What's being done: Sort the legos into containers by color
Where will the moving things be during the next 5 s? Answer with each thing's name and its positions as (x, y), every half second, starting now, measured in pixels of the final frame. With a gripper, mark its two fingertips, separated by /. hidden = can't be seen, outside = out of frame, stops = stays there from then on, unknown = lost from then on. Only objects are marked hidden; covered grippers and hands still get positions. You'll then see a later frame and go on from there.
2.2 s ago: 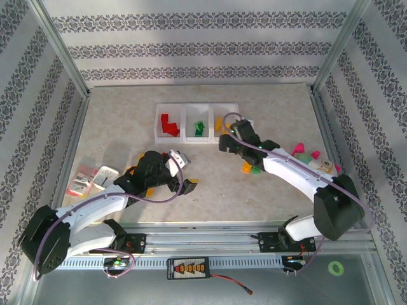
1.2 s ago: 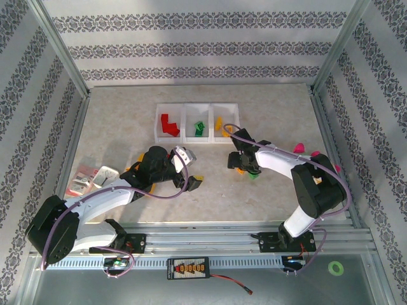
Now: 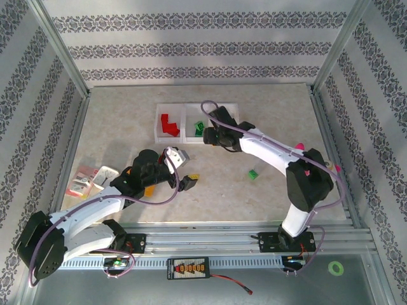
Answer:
small yellow lego brick: (212, 141) (217, 126) (220, 124) stops
robot's left gripper: (186, 155)/(198, 175) (180, 155)/(194, 175) (174, 154)/(191, 171) (151, 149)/(174, 154) (143, 159)/(162, 156) (147, 170)/(161, 163) (154, 174)/(167, 166) (155, 174)/(167, 168) (159, 170)/(164, 167) (174, 129)/(181, 127) (191, 110)/(197, 109)
robot's right gripper: (209, 137)/(220, 137) (206, 116)/(217, 117) (215, 115)/(229, 117) (213, 110)/(233, 110) (206, 135)/(227, 131) (207, 136)/(228, 132) (207, 136)/(228, 133) (208, 137)/(229, 133) (208, 137)/(229, 133) (213, 136)/(235, 133) (219, 140)/(241, 138)

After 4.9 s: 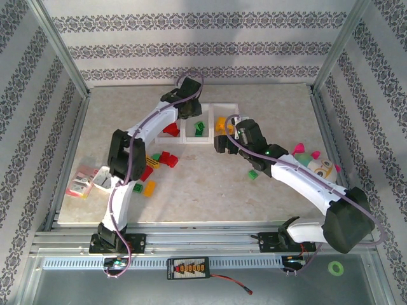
small green lego brick: (253, 174) (253, 174) (253, 174) (253, 174) hidden hidden (198, 130) stops
robot's left gripper: (189, 111)/(195, 110) (187, 113)/(203, 112) (189, 115)/(209, 122) (196, 140)/(208, 158) (197, 141)/(209, 161) (182, 151)/(196, 169) (165, 157)/(183, 170) (162, 158)/(181, 171) (163, 154)/(182, 161) (166, 154)/(180, 157) (171, 161)/(180, 163)
robot's right gripper: (218, 139)/(240, 137) (227, 140)/(249, 139) (244, 160)/(266, 165) (248, 171)/(263, 179) (254, 175)/(261, 180) (231, 150)/(237, 152) (199, 123)/(205, 123) (194, 120)/(207, 119) (204, 121)/(223, 120) (215, 136)/(234, 135) (217, 134)/(236, 134)

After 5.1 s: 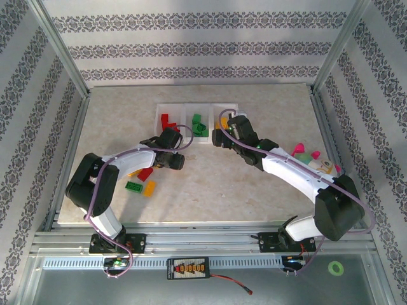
red lego brick: hidden hidden hidden (166, 151) (166, 151) (166, 151) (166, 151) hidden hidden (169, 120) (169, 121)
robot's left gripper: (171, 161)/(180, 163) (170, 160)/(176, 161) (167, 132)/(173, 133) (170, 116)/(177, 117) (161, 116)/(181, 118) (158, 139)/(176, 142) (162, 149)/(176, 152) (165, 150)/(172, 152) (164, 143)/(169, 143) (167, 111)/(171, 112) (173, 111)/(177, 111)
robot's right gripper: (217, 133)/(237, 134) (218, 133)/(238, 134) (216, 132)/(235, 132) (215, 132)/(234, 133) (212, 135)/(231, 135) (205, 137)/(224, 136) stops

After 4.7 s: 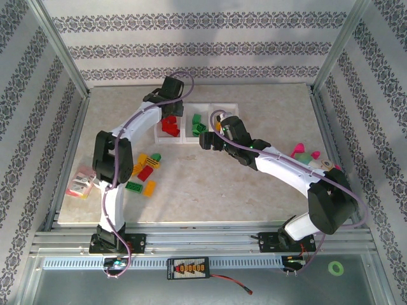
yellow lego with black stripes: (153, 163) (153, 163) (153, 163) (153, 163) hidden hidden hidden (188, 154) (217, 127) (225, 122) hidden
robot's left gripper: (171, 108)/(175, 108) (170, 110)/(178, 111) (158, 109)/(177, 111) (122, 132)/(146, 129) (104, 150)/(129, 145) (104, 150)/(129, 144) (108, 150)/(132, 144) (128, 147)/(150, 145) (166, 145)/(185, 152) (173, 141)/(192, 148) (171, 139)/(190, 147)
robot's right gripper: (203, 137)/(222, 136) (203, 137)/(222, 136) (199, 138)/(218, 136) (163, 158)/(179, 148) (154, 169)/(162, 162) (151, 166)/(158, 161) (162, 165)/(165, 163) (192, 163)/(195, 162) (223, 129)/(226, 128) (227, 118)/(230, 118) (220, 116)/(239, 116)

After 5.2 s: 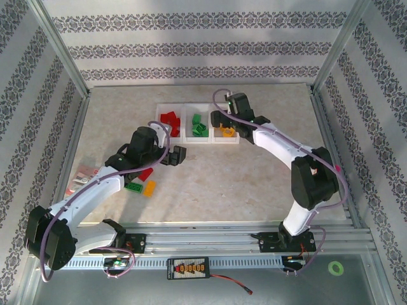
robot's left gripper: (163, 143)/(183, 150) (139, 158)/(160, 158) (150, 152)/(165, 154) (153, 154)/(162, 156) (155, 142)/(162, 143) (177, 112)/(183, 112) (192, 109)/(199, 110) (177, 109)/(198, 113) (147, 141)/(169, 145) (134, 159)/(151, 160) (136, 164)/(148, 165)
robot's right gripper: (216, 116)/(236, 115) (188, 140)/(207, 132) (187, 142)/(205, 133) (188, 143)/(206, 134) (190, 141)/(209, 132) (195, 140)/(214, 132) (201, 139)/(221, 132) (196, 140)/(215, 132) (183, 145)/(201, 134) (169, 154)/(185, 140) (169, 154)/(184, 140)

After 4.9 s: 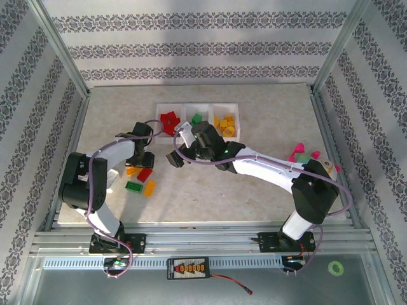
robot's left gripper: (135, 164)/(148, 165) (139, 160)/(146, 161) (144, 148)/(150, 148) (177, 123)/(184, 124) (210, 116)/(215, 118) (220, 109)/(225, 111) (206, 106)/(225, 112) (161, 121)/(183, 124) (119, 140)/(141, 133) (120, 144)/(140, 137) (118, 147)/(138, 139)
robot's right gripper: (169, 154)/(184, 140) (168, 153)/(184, 138) (169, 153)/(185, 139) (192, 145)/(211, 134) (220, 139)/(242, 133) (221, 140)/(243, 135) (216, 144)/(237, 138) (178, 167)/(194, 151) (151, 192)/(160, 172) (147, 199)/(154, 179) (146, 197)/(152, 181)

